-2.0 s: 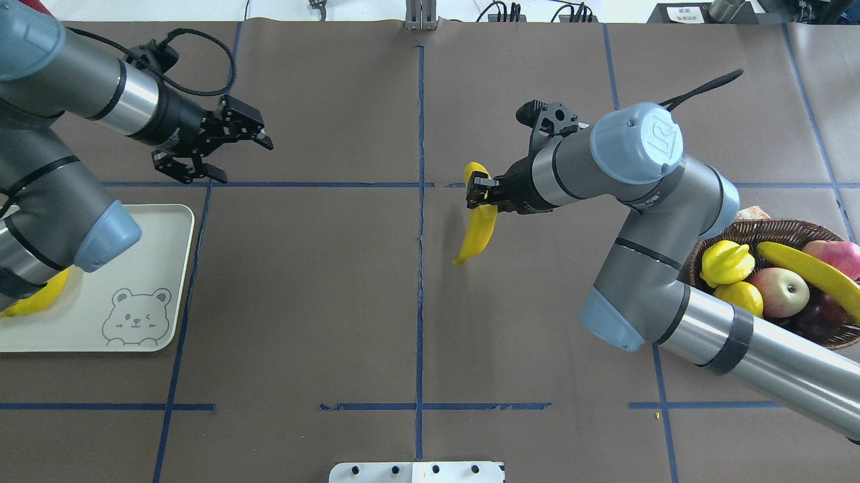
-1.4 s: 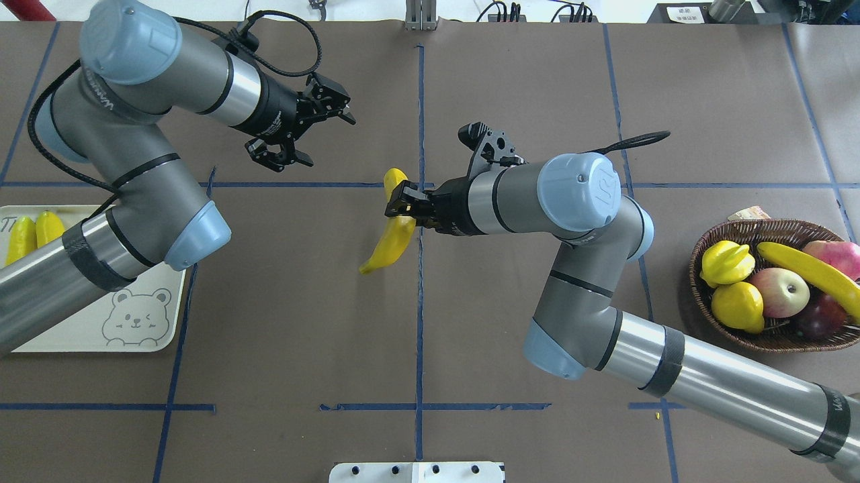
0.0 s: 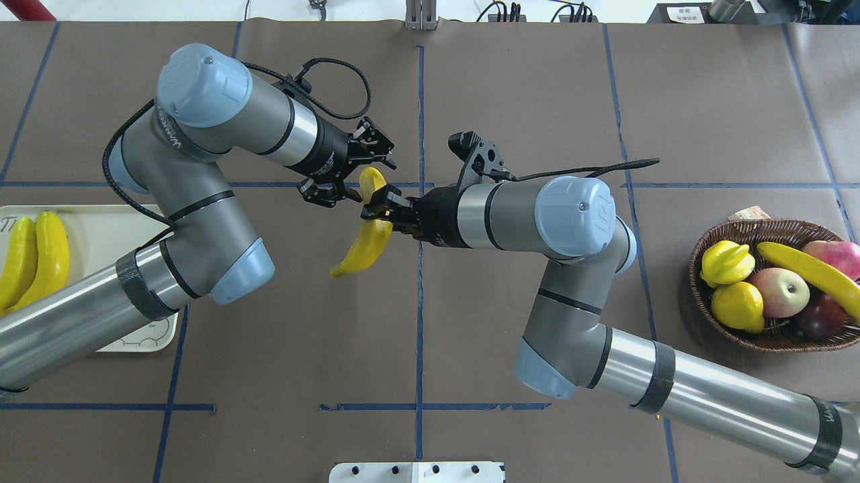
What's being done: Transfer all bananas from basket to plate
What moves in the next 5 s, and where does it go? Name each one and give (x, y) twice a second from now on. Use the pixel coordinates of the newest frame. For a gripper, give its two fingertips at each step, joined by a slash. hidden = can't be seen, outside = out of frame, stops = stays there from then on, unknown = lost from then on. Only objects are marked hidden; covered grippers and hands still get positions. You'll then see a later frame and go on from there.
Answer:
yellow banana: (370, 227) (370, 227) (369, 227) (369, 227) (368, 227) (363, 226) (279, 205) (165, 202) (100, 235) (87, 252) (90, 254)
robot's left gripper: (360, 198)/(392, 168) (365, 197)/(392, 172) (366, 196)/(390, 174) (372, 194)/(387, 180) (372, 193)/(386, 180) (362, 189)/(376, 176) (280, 170)/(293, 157) (161, 169)/(174, 156) (78, 206)/(92, 194) (61, 218)/(80, 203) (58, 220)/(101, 190)
robot's right gripper: (366, 212)/(384, 222) (366, 212)/(384, 222) (366, 212)/(384, 222) (366, 212)/(384, 222) (364, 208)/(388, 222) (370, 191)/(413, 217) (412, 183)/(457, 206) (469, 183)/(521, 196) (520, 180)/(577, 184) (532, 179)/(588, 181) (577, 181)/(636, 179)

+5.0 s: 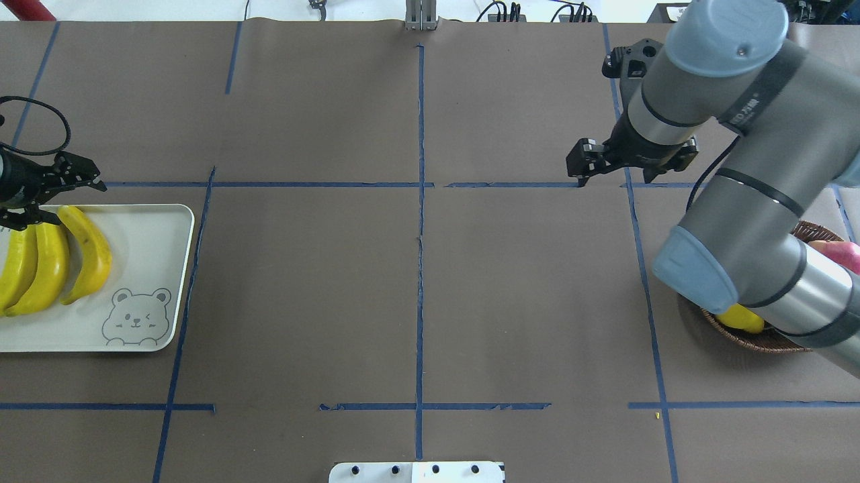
yellow banana: hidden (816, 274) (816, 274) (816, 274) (816, 273) (815, 268) (813, 259) (760, 199) (699, 172) (595, 170) (487, 170)
robot's left gripper: (58, 219)/(102, 189) (97, 194)/(139, 163) (115, 191)/(157, 161) (118, 192)/(161, 162) (119, 193)/(161, 164) (121, 196)/(163, 167) (124, 196)/(167, 167) (143, 190)/(185, 161) (203, 187)/(245, 159) (266, 178)/(306, 142) (324, 175)/(362, 135)
robot's right gripper: (581, 182)/(640, 179) (695, 233)/(758, 219) (783, 272)/(833, 243) (818, 290)/(859, 257) (824, 294)/(857, 266) (828, 292)/(846, 276) (828, 278)/(846, 264) (771, 222)/(789, 211) (658, 184)/(679, 180) (547, 172)/(568, 173) (456, 188)/(475, 193)

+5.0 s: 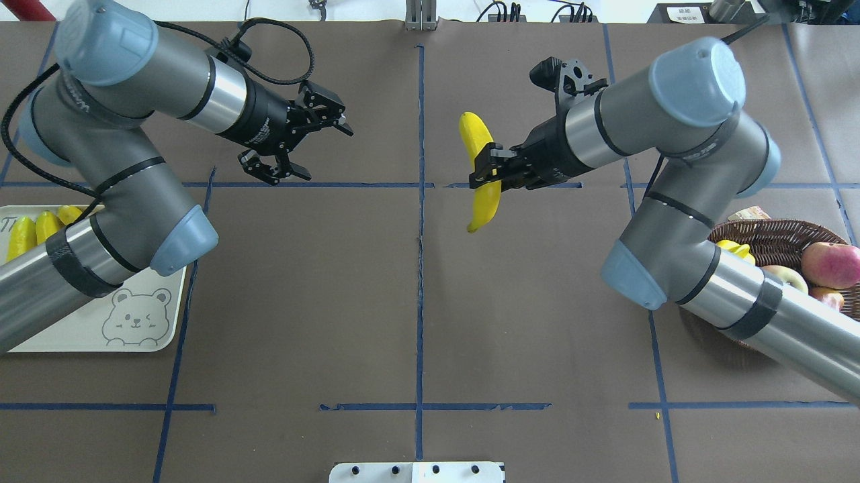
yellow banana: (482, 170) (419, 193) (408, 199) (408, 201) (410, 204) (410, 205) (346, 196) (258, 209) (166, 226) (127, 245) (124, 250)
robot's left gripper: (326, 175)/(365, 134) (369, 177)/(401, 133) (391, 186)/(421, 142) (402, 197)/(428, 158) (413, 188)/(426, 169) (407, 184)/(417, 168) (349, 179)/(358, 164) (250, 171)/(259, 157) (147, 199)/(160, 188) (107, 223)/(121, 212) (80, 234)/(120, 208)
robot's right gripper: (453, 189)/(472, 194) (405, 207)/(424, 213) (397, 213)/(416, 219) (396, 213)/(416, 219) (396, 213)/(416, 220) (389, 203)/(434, 221) (420, 190)/(466, 209) (475, 193)/(527, 203) (546, 185)/(602, 182) (567, 180)/(623, 173) (575, 176)/(631, 169)

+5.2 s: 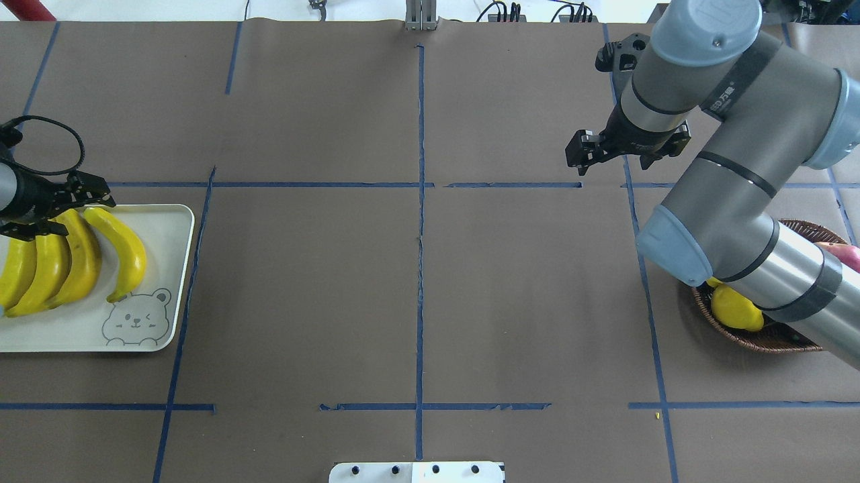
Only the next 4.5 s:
robot's left gripper: (64, 229)/(109, 203) outside/(5, 173) outside outside outside outside outside stops
robot's right gripper: (585, 170)/(642, 164) (685, 151)/(743, 137) (813, 158)/outside outside outside outside outside stops

